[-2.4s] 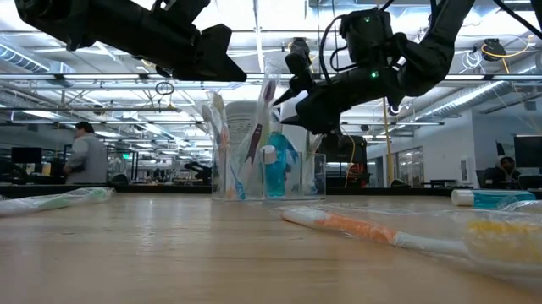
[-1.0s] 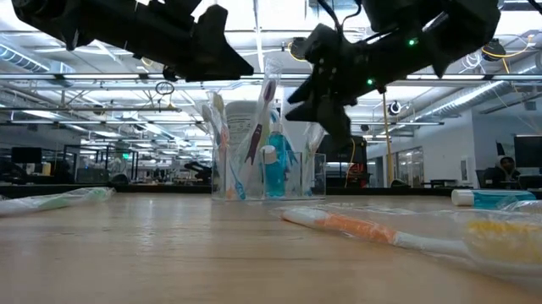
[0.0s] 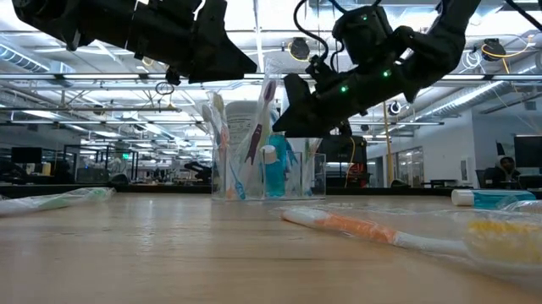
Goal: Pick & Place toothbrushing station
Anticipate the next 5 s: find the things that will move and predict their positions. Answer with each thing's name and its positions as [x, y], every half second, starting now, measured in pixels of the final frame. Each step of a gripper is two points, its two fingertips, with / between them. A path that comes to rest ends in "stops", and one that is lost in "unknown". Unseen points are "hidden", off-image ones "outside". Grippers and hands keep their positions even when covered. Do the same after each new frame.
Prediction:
robot's left gripper: [244, 75]/[256, 68] [244, 76]/[256, 70] [244, 76]/[256, 70] [244, 76]/[256, 70] [244, 76]/[256, 70] [244, 76]/[256, 70] [244, 76]/[256, 70] [244, 76]/[256, 70] [244, 76]/[256, 70] [247, 77]/[259, 69] [235, 57]/[242, 47]
robot's right gripper: [280, 126]/[290, 130] [274, 135]/[283, 139] [275, 134]/[280, 136] [280, 148]/[286, 149] [277, 136]/[288, 138] [299, 101]/[306, 104] [302, 77]/[307, 84] [302, 76]/[306, 82] [301, 75]/[306, 81] [309, 91]/[313, 96] [366, 88]/[365, 95]

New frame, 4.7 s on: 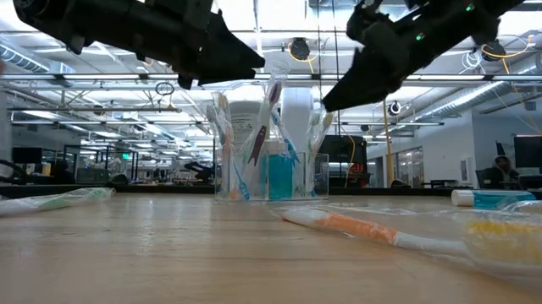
wrapped orange toothbrush: [522, 208] [522, 208] [522, 208] [522, 208] [517, 208] [412, 129] [325, 77] [313, 135] [314, 145] stops
robot's left gripper: [255, 73]/[263, 63] [219, 54]/[222, 41] [211, 57]/[212, 43] [211, 57]/[213, 42] [212, 56]/[212, 43] [212, 55]/[213, 43] [214, 52]/[215, 39] [215, 55]/[217, 43] [214, 56]/[217, 41] [211, 52]/[213, 35] [210, 54]/[213, 36]
robot's right gripper: [327, 101]/[330, 105] [376, 87]/[372, 95] [452, 119]/[451, 132] outside outside [401, 87]/[401, 89] [325, 39]/[325, 39] [311, 103]/[312, 103] [314, 115]/[315, 116] [317, 111]/[322, 112] [329, 89]/[334, 92]

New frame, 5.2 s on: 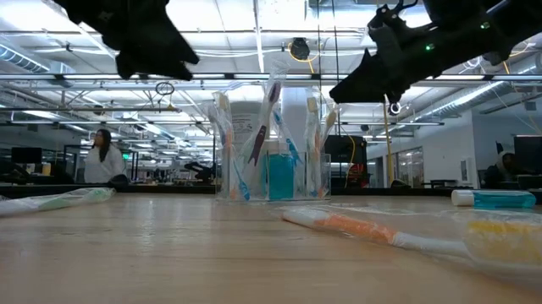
wrapped green and white toothbrush: [53, 202] [53, 202] [53, 202] [53, 202] [68, 203] [68, 203] [118, 166] [162, 142] [195, 138] [229, 135] [244, 134]
robot's left gripper: [196, 75]/[201, 60] [120, 126]/[135, 121] [54, 166]/[78, 171] [40, 202]/[65, 208] [87, 194]/[105, 197] [99, 192]/[114, 196] [115, 202]/[116, 202] [216, 71]/[217, 70] [267, 73]/[268, 73] [261, 95]/[263, 95] [253, 108]/[255, 108]
robot's right gripper: [333, 91]/[337, 95] [341, 93]/[343, 97] [345, 89]/[346, 94] [345, 89]/[346, 94] [345, 89]/[346, 94] [345, 89]/[346, 94] [351, 99]/[351, 103] [347, 90]/[348, 95] [346, 87]/[348, 93] [352, 95]/[352, 103] [367, 82]/[362, 94]

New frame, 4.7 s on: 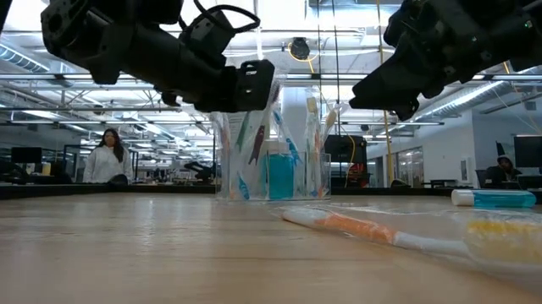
wrapped orange toothbrush: [419, 236] [419, 236] [419, 236] [419, 236] [419, 236] [417, 238] [411, 243] [369, 173] [303, 52] [313, 65] [303, 108]
robot's left gripper: [251, 104]/[254, 104] [256, 106]/[259, 107] [240, 88]/[254, 88] [237, 68]/[252, 64] [247, 66]/[262, 55] [255, 59]/[268, 43] [248, 4]/outside outside outside outside outside
robot's right gripper: [356, 90]/[353, 100] [364, 73]/[360, 86] [356, 81]/[348, 93] [408, 89]/[380, 91] [469, 151]/[403, 138] [463, 169]/[380, 152] [448, 268]/[361, 235] [359, 255]/[352, 252] [277, 3]/[277, 3] [309, 20]/[309, 20] [286, 78]/[286, 78]

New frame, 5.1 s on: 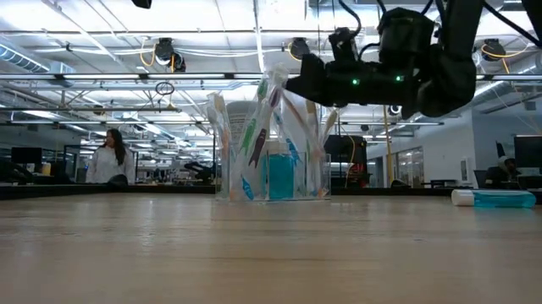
wrapped orange toothbrush: [300, 118] [306, 128] [313, 138] [315, 142] stops
wrapped green toothbrush: hidden hidden hidden hidden hidden hidden hidden hidden hidden [459, 90] [388, 86]
robot's left gripper: outside outside outside outside outside outside outside outside outside [249, 5]/outside [320, 38]/[329, 13]
robot's right gripper: [286, 84]/[286, 84] [312, 103]/[312, 103] [318, 116]/[319, 116] [318, 83]/[326, 83] [461, 26]/[443, 69] outside outside outside outside [395, 21]/[395, 21] [345, 24]/[345, 24]

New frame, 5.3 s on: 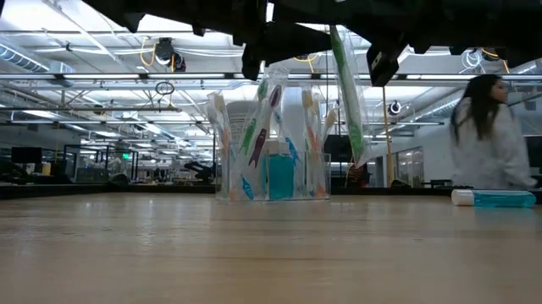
wrapped green toothbrush: [346, 83] [342, 83] [294, 62] [244, 57] [232, 122] [231, 135] [235, 133] stops
blue mouthwash bottle: [494, 198] [494, 198] [494, 198] [494, 198] [494, 198] [494, 198] [494, 198] [494, 198] [494, 198] [502, 198] [506, 198]
robot's left gripper: [334, 41]/[345, 19] [338, 31]/[340, 28] [306, 27]/[306, 27] [248, 22]/[249, 21] [240, 90]/[241, 90] [233, 120]/[236, 119] [238, 116]/[247, 113] [242, 110]/[254, 106] [241, 112]/[253, 109] [245, 114]/[256, 110] [246, 114]/[258, 109]
robot's right gripper: [333, 20]/[333, 20] [333, 20]/[333, 22] [343, 45]/[338, 58] [377, 77]/[373, 85] [411, 135]/[406, 135] [408, 138]/[403, 132] [453, 175]/[439, 169] [456, 190]/[445, 185] [457, 195]/[451, 192] [453, 183]/[447, 181] [475, 166]/[469, 164]

